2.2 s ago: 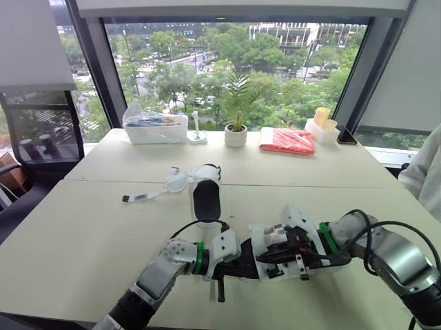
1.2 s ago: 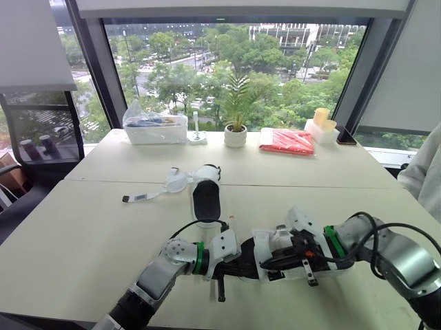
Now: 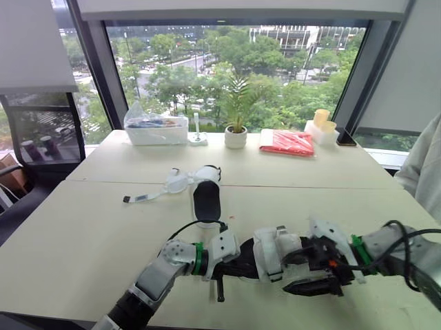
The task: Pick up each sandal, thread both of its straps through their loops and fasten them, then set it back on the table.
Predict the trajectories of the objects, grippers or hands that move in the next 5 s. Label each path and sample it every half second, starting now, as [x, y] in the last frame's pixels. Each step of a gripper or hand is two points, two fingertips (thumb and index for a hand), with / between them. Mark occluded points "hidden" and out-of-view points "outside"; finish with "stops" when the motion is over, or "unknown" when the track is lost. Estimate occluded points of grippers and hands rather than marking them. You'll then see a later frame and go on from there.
white sandal with black insole: [294, 256] [294, 256] [292, 256] [290, 255] [288, 253] [286, 252] [285, 252] [287, 252] [290, 254] [294, 256] [295, 257]
right gripper: [283, 289]/[282, 260] [280, 307]/[286, 281] [274, 301]/[279, 274] [273, 299]/[279, 273] [272, 297]/[279, 271] [265, 299]/[273, 273] [262, 297]/[268, 276] [264, 285]/[267, 274] [263, 269]/[266, 262] [262, 254]/[265, 250] [262, 241]/[265, 239]

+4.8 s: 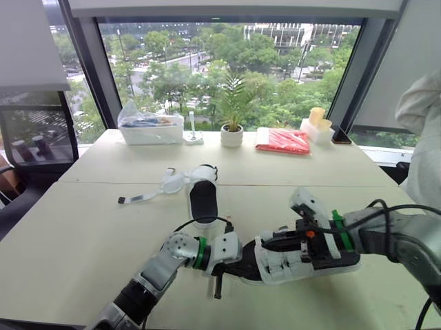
white sandal with black insole: [296, 257] [294, 257] [294, 256] [294, 256] [294, 256] [295, 256] [294, 256] [291, 256] [292, 256] [296, 210] [307, 199]
white sandal with black insole: [201, 195] [201, 195] [201, 195] [201, 195] [201, 195] [201, 195] [199, 195] [197, 195] [197, 195] [194, 195] [191, 195]
black smartphone: [339, 135] [339, 135] [339, 135] [339, 135] [339, 135] [341, 135] [338, 135] [333, 135] [333, 135] [329, 134] [326, 133]
left gripper: [262, 276]/[262, 274] [261, 276]/[261, 274] [261, 276]/[261, 274] [262, 276]/[262, 274] [262, 276]/[262, 274] [263, 276]/[263, 274] [252, 262]/[251, 261] [239, 243]/[237, 245] [232, 237]/[229, 239] [224, 230]/[222, 232] [219, 225]/[217, 227]
right gripper: [261, 245]/[265, 243] [262, 242]/[266, 240] [260, 246]/[263, 243] [257, 243]/[261, 241] [259, 233]/[266, 220] [265, 207]/[275, 188] [281, 212]/[289, 210] [300, 226]/[306, 246] [278, 242]/[285, 247] [283, 194]/[284, 201] [292, 180]/[294, 187]

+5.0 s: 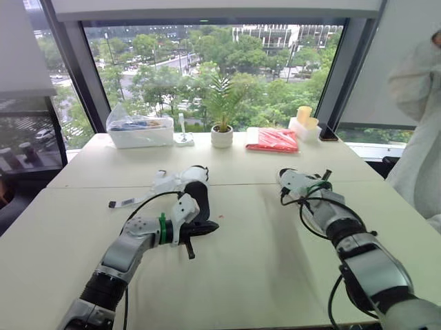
white sandal with black insole: [307, 199] [304, 201] [312, 202] [314, 202] [314, 202] [315, 202] [319, 204] [319, 204] [319, 204] [317, 204] [314, 204]
white sandal with black insole: [191, 195] [189, 195] [196, 194] [198, 193] [198, 193] [203, 197] [226, 220] [233, 241] stops
black smartphone: [326, 133] [322, 131] [333, 132] [336, 133] [336, 133] [337, 133] [341, 133] [347, 133] [359, 125] hidden hidden
left gripper: [219, 225]/[217, 227] [211, 210]/[207, 217] [209, 189]/[204, 195] [207, 169]/[208, 182] [208, 171]/[209, 180] [216, 180]/[216, 183] [242, 202]/[239, 204] [248, 231]/[243, 233] [243, 222]/[232, 231] [228, 196]/[214, 203] [210, 167]/[193, 168]
right gripper: [292, 180]/[294, 187] [293, 182]/[287, 193] [264, 221]/[276, 204] [258, 230]/[276, 207] [262, 230]/[281, 208] [272, 228]/[292, 206] [298, 218]/[320, 198] [298, 223]/[321, 201] [295, 227]/[317, 205] [290, 225]/[304, 211] [283, 221]/[288, 218]
human hand: outside outside outside outside outside [365, 121]/[364, 114] [344, 132]/[347, 136] [343, 128]/[345, 133] [356, 124]/[358, 131] outside outside

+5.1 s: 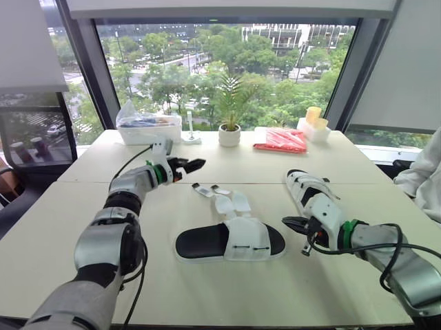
white sandal with black insole: [231, 239] [231, 239] [226, 241] [223, 241] stops
left gripper: [206, 161]/[189, 161] [204, 173]/[195, 175] [200, 178]/[195, 181] [210, 200]/[206, 201] [225, 196]/[210, 206] [216, 181]/[208, 193] [207, 187]/[205, 190] [214, 190]/[211, 193] [220, 193]/[217, 195] [227, 195]/[223, 198] [229, 194]/[226, 196]
right gripper: [282, 220]/[285, 219] [267, 230]/[269, 228] [255, 239]/[256, 237] [251, 240]/[253, 238] stops
human hand: outside outside [422, 205]/[424, 212] [428, 211]/[432, 219] [422, 212]/[436, 221] outside [438, 225]/[440, 231] stops

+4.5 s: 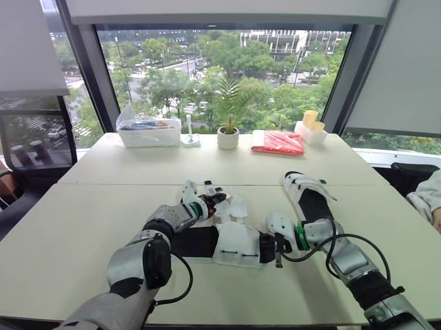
white sandal with black insole: [313, 206] [313, 206] [313, 206] [313, 207] [313, 208] [313, 208] [313, 208] [316, 208] [324, 209] [327, 209] [320, 207]
white sandal with black insole: [223, 241] [223, 242] [223, 242] [224, 244] [225, 245] [225, 245] [226, 244] [229, 244] [234, 246] [236, 246] [233, 244]
left gripper: [227, 195]/[223, 198] [229, 194]/[226, 196] [229, 205]/[226, 206] [224, 255]/[222, 254] [227, 255]/[224, 256] [212, 256]/[212, 239] [202, 252]/[203, 229] [209, 230]/[204, 221] [219, 196]/[209, 187] [227, 158]/[220, 157] [209, 198]/[206, 198]
right gripper: [251, 241]/[252, 239] [251, 242]/[252, 240] [251, 243]/[252, 241] [252, 243]/[253, 241] [252, 242]/[253, 240] [252, 242]/[253, 240] [251, 242]/[252, 240] [252, 245]/[254, 243] [260, 250]/[261, 248] stops

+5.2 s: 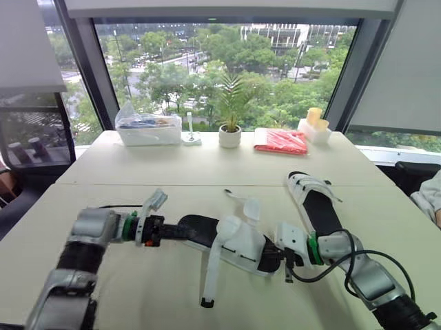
left gripper: [195, 234]/[193, 232] [205, 243]/[203, 242] [215, 252]/[213, 252] [228, 233]/[225, 234] [236, 228]/[234, 229] [240, 221]/[237, 222] [238, 221]/[235, 222] [237, 222]/[234, 222] [237, 223]/[234, 224] [235, 230]/[233, 230] [232, 241]/[229, 241]

